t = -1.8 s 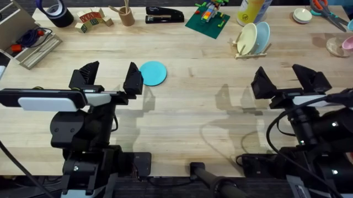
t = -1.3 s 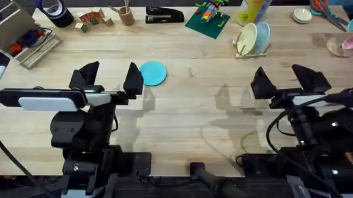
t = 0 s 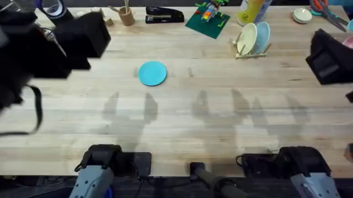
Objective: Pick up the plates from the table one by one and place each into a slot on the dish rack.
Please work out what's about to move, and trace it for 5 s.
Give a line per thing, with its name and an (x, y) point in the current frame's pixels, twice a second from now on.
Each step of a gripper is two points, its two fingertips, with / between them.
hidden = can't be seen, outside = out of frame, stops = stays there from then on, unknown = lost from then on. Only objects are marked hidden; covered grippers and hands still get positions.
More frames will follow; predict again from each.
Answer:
robot's left gripper: (34, 12)/(90, 12) (58, 17)/(106, 16) (70, 21)/(113, 20) (70, 24)/(113, 23) (93, 29)/(93, 29) (109, 38)/(109, 38) (126, 39)/(126, 39) (131, 40)/(131, 40) (139, 58)/(139, 58) (143, 66)/(143, 66) (144, 70)/(144, 70)
robot's right gripper: (323, 31)/outside (313, 19)/outside (290, 28)/(330, 28) (286, 30)/(324, 30) stops

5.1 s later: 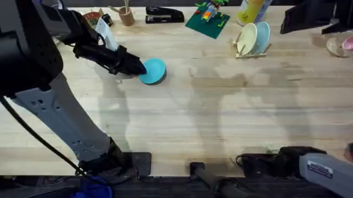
robot's right gripper: (286, 30)/(325, 30) (286, 30)/(324, 30) (260, 27)/(287, 37) (219, 31)/(240, 43) (187, 44)/(208, 53) (168, 54)/(188, 60) (157, 60)/(177, 66) (145, 61)/(166, 66) (144, 62)/(164, 70) (153, 67)/(159, 70) (154, 68)/(154, 68)

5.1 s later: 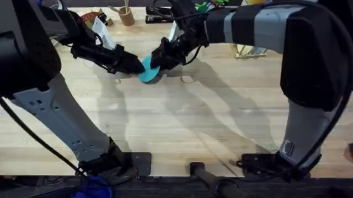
teal plate: (149, 68) (155, 71) (173, 57) (185, 50) (197, 44) (214, 33) (256, 16) (284, 9) (296, 8) (303, 8) (305, 8)
robot's left gripper: (143, 69)/(143, 69) (136, 63)/(136, 63) (118, 50)/(118, 50) (103, 46)/(103, 46) (88, 47)/(113, 46) stops
robot's right gripper: (154, 68)/(154, 68) (160, 70)/(160, 70) (177, 54)/(177, 54) (197, 46)/(197, 46) (206, 38)/(206, 38) (219, 30)/(219, 29) (269, 10)/(269, 10) (294, 4)/(294, 4) (306, 3)/(306, 3) (314, 2)/(314, 2) (316, 2)/(316, 2)

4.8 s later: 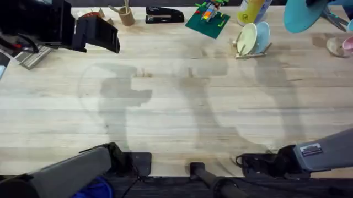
teal plate: (305, 8) (306, 8) (304, 7) (299, 7) (283, 14) (280, 20) (276, 19) (271, 18) (266, 22) (261, 29) (258, 36)
robot's right gripper: (315, 2)/(315, 2) (316, 2)/(316, 2) (317, 0)/(318, 0) (303, 2)/(303, 2) (289, 10)/(289, 10) (288, 18)/(288, 18) (286, 14)/(287, 14) (277, 16)/(277, 16) (270, 24)/(270, 24) (265, 28)/(265, 28) (262, 31)/(262, 31)

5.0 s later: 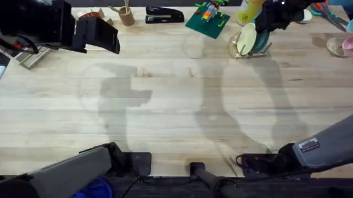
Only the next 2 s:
robot's right gripper: (262, 31)/(262, 31) (259, 31)/(264, 30) (259, 31)/(264, 30) (266, 23)/(271, 22) outside

